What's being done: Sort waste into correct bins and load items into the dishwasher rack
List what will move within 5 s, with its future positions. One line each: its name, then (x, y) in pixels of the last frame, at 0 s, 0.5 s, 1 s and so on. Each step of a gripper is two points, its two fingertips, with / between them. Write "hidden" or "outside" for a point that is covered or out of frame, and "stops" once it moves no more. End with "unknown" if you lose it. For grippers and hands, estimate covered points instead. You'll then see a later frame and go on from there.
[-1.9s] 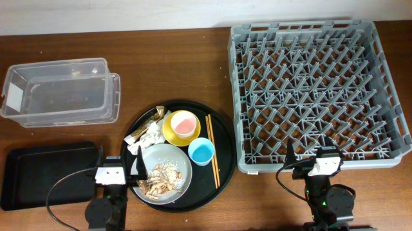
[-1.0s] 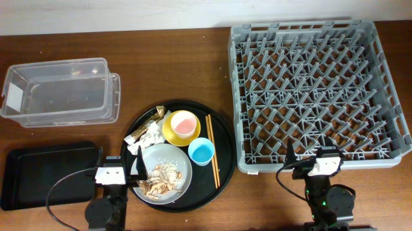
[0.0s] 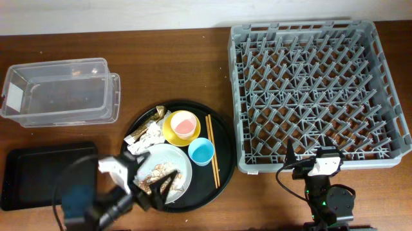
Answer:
gold wrapper: (145, 124) (145, 124) (145, 124) (146, 124) (147, 124) (148, 122) (147, 110) (146, 100) (76, 63) (67, 74) (87, 92)
crumpled white napkin: (142, 140) (142, 140) (142, 140) (142, 140) (142, 140) (141, 140) (142, 133) (144, 125) (90, 89) (66, 92) (71, 103)
robot's left gripper: (152, 153)/(177, 171) (118, 114)/(148, 110) (131, 125)/(145, 122) (136, 127)/(147, 126) (138, 130)/(149, 130) (135, 131)/(151, 131) (140, 133)/(141, 133) (141, 115)/(141, 115) (107, 78)/(107, 78) (40, 85)/(41, 83) (69, 82)/(76, 65)

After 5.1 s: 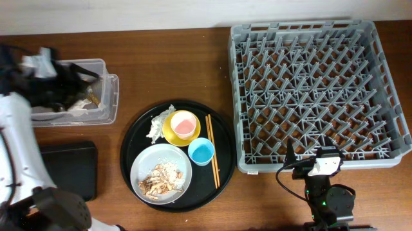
crumpled white napkin: (159, 124) (159, 124) (160, 123) (70, 92) (64, 107) (64, 107) (64, 107) (64, 107) hidden (64, 107) hidden
robot's left gripper: (85, 88)/(95, 74) (142, 122)/(152, 120) (154, 136)/(154, 136) (57, 87)/(65, 78) (75, 99)/(98, 76) (79, 105)/(105, 84) (98, 102)/(125, 86) (116, 108)/(145, 99) (135, 137)/(167, 134) (120, 147)/(152, 133) (108, 156)/(133, 133)

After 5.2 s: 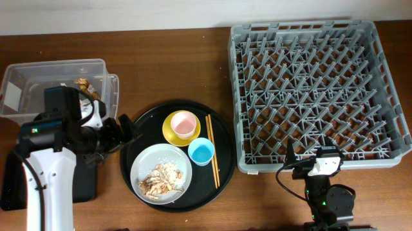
blue cup: (202, 151) (202, 151) (202, 151) (202, 151) (211, 140) (220, 128) (232, 114) (255, 95) (275, 84) (285, 92) (288, 99)
robot's left gripper: (115, 151)/(142, 132) (74, 166)/(98, 137) stops
robot's right gripper: (291, 140)/(325, 138) (289, 139)/(324, 137) (271, 151)/(277, 142) (200, 140)/(231, 123) (182, 153)/(194, 147) (187, 164)/(187, 163) (238, 99)/(238, 99) (280, 67)/(280, 67) (279, 78)/(279, 79) (331, 75)/(336, 78) (174, 120)/(189, 111)

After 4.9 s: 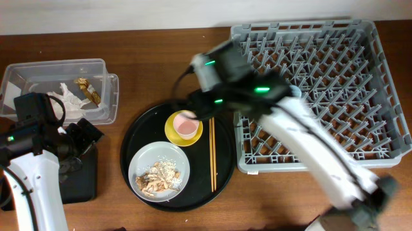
pink cup: (186, 125) hidden (259, 46) (268, 61) (272, 63) (283, 71) stops
yellow bowl: (183, 128) (183, 128) (183, 128) (183, 128) (183, 128) (183, 128) (183, 128) (199, 110) (246, 57) (271, 31) (286, 40)
robot's right gripper: (193, 106)/(210, 97) (173, 131)/(175, 129) (269, 36)/(269, 36) (281, 54)/(281, 54) (284, 55)/(284, 56) (331, 36)/(338, 41) (164, 119)/(178, 115) (166, 129)/(166, 129) (259, 13)/(259, 13) (271, 21)/(271, 22) (332, 9)/(348, 30)

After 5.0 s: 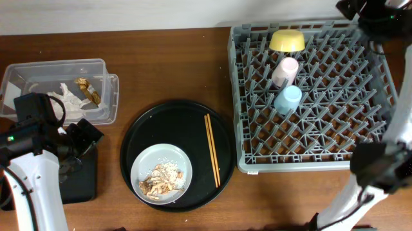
wooden chopstick: (214, 150) (214, 150) (214, 150) (214, 150) (214, 150) (214, 150) (214, 150) (214, 150) (221, 141) (236, 119) (252, 98)
wooden chopstick: (211, 151) (211, 151) (211, 151) (211, 151) (211, 151) (211, 151) (211, 152) (210, 152) (209, 153) (207, 154) (204, 156)
round black tray: (178, 155) (178, 155) (178, 155) (178, 155) (178, 155) (178, 155) (178, 155) (178, 155) (177, 157) (173, 160) (170, 164)
grey plate with food scraps: (161, 174) (161, 174) (161, 174) (161, 174) (161, 174) (161, 174) (161, 174) (161, 174) (160, 176) (156, 180) (153, 184)
robot's right gripper: (336, 5)/(357, 24) (284, 30)/(290, 31) (290, 27)/(311, 36) (203, 118)/(236, 110) (200, 140)/(215, 135) (198, 141)/(212, 136) (197, 145)/(206, 142) (213, 97)/(222, 95) (201, 141)/(210, 138) (196, 147)/(197, 147) (269, 64)/(270, 64)

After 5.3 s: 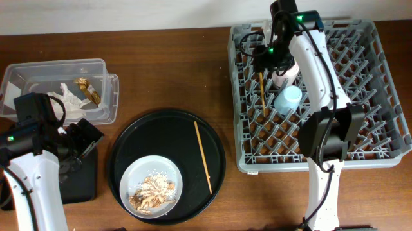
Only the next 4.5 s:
wooden chopstick: (203, 157) (203, 157) (207, 144) (256, 105) stops
round black tray: (167, 166) (167, 166) (167, 166) (167, 166) (167, 166) (179, 140) stops
grey plate with food scraps: (151, 187) (151, 187) (151, 187) (151, 187) (151, 187) (160, 156) stops
robot's left gripper: (73, 167)/(98, 137) (73, 167)/(98, 137) (73, 167)/(98, 137) (73, 167)/(98, 137) (73, 167)/(98, 137) (73, 167)/(98, 137) (73, 167)/(98, 137) (145, 158)/(173, 143) (189, 151)/(206, 150) (182, 144)/(191, 142)
robot's right gripper: (254, 70)/(271, 69) (200, 123)/(215, 118) (201, 127)/(201, 127) (253, 76)/(266, 75) (189, 127)/(191, 127) (211, 105)/(212, 105) (286, 34)/(324, 39) (302, 31)/(341, 37) stops

